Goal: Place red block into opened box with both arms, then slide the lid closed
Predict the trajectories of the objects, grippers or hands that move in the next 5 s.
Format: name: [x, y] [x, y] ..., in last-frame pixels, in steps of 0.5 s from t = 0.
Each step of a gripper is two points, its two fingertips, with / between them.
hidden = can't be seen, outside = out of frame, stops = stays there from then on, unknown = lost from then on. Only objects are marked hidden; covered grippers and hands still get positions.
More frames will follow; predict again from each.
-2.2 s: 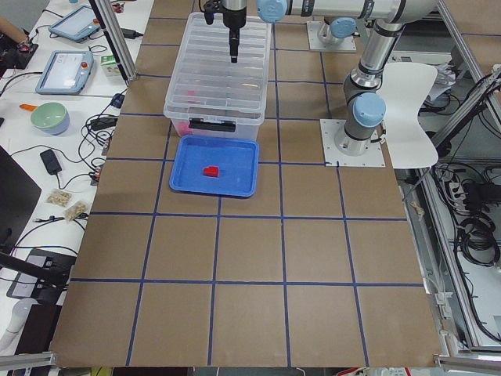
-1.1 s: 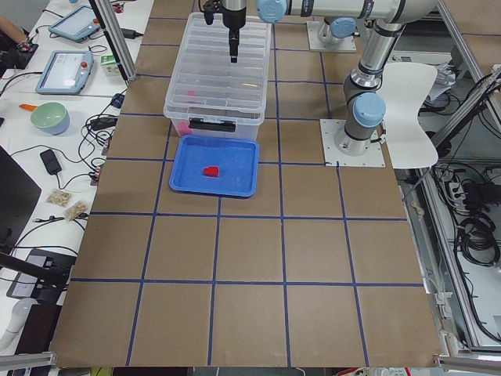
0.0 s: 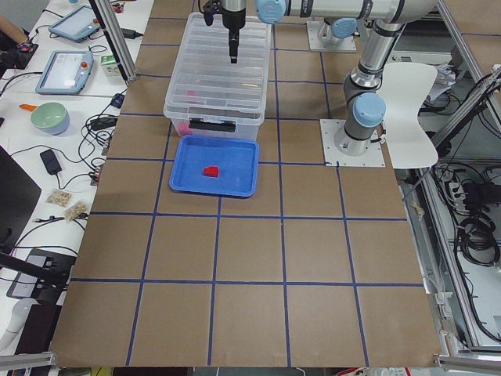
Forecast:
clear ribbed box lid: [220, 62] [220, 62] [220, 62] [221, 59] [222, 55] [223, 51] [223, 48] [224, 45] [224, 42] [225, 39] [225, 36]
robot's right gripper: [231, 17]/[232, 6] [231, 20]/[232, 9] [233, 21]/[233, 10] [234, 22]/[235, 11] [234, 18]/[234, 7] [234, 14]/[234, 4] [234, 12]/[234, 1] [234, 9]/outside [234, 5]/outside [235, 4]/outside [235, 1]/outside

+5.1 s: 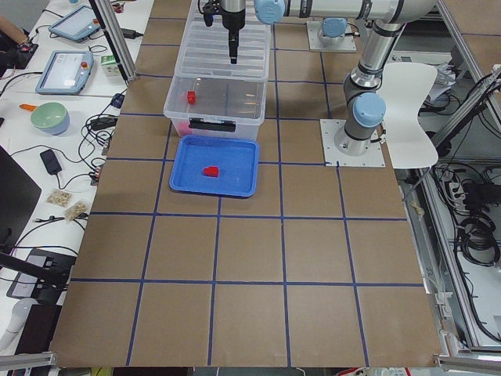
robot's left gripper: [234, 64]/[235, 49] [234, 64]/[235, 48] [234, 64]/[235, 48] [231, 72]/[232, 56] [228, 95]/[230, 78] [219, 128]/[223, 108] [211, 156]/[214, 137] [212, 172]/[215, 153] [212, 180]/[215, 161] [213, 179]/[216, 161] [214, 177]/[215, 168]
robot's right gripper: [235, 1]/outside [235, 1]/outside outside outside outside outside outside outside outside outside outside

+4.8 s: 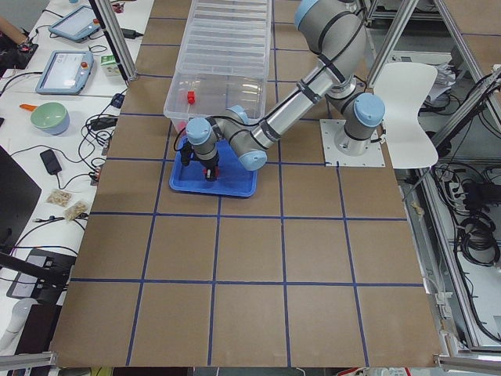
red block: [211, 172] [207, 152] [203, 132] [207, 122] [214, 113] [218, 107] hidden hidden hidden hidden hidden
robot's left gripper: [214, 179]/[216, 165] [212, 173]/[213, 166] [208, 147]/[210, 139] [210, 102]/[212, 95] [217, 106]/[218, 100] [223, 114]/[224, 108] [226, 118]/[226, 112] [228, 121]/[228, 115] [225, 120]/[225, 107] [227, 98]/[227, 82] [233, 70]/[234, 54]

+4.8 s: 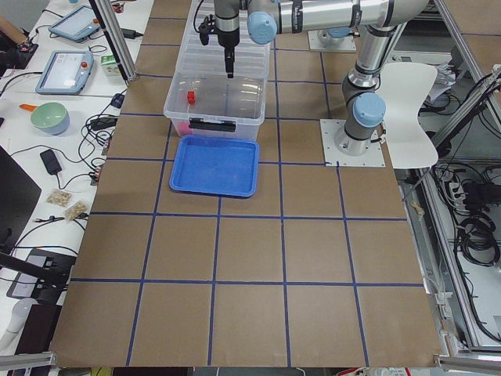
clear ribbed box lid: [226, 32] [226, 32] [226, 32] [226, 32] [226, 32] [226, 35] [225, 39] [224, 46] [222, 52] [221, 58] [220, 60]
robot's left gripper: [231, 78]/[232, 62] [234, 62]/[235, 46] [234, 59]/[234, 44] [235, 59]/[235, 44] [237, 60]/[238, 45] stops
robot's right gripper: outside outside outside outside outside outside outside [233, 5]/outside [232, 9]/outside [232, 14]/[228, 2] [231, 17]/[227, 5]

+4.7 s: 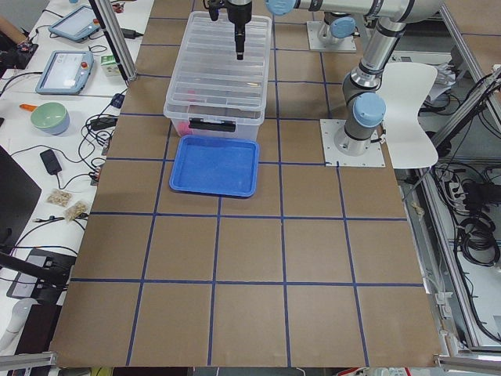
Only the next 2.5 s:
robot's right gripper: [231, 15]/[228, 4] [231, 17]/[227, 6] [229, 15]/[226, 4] outside outside outside

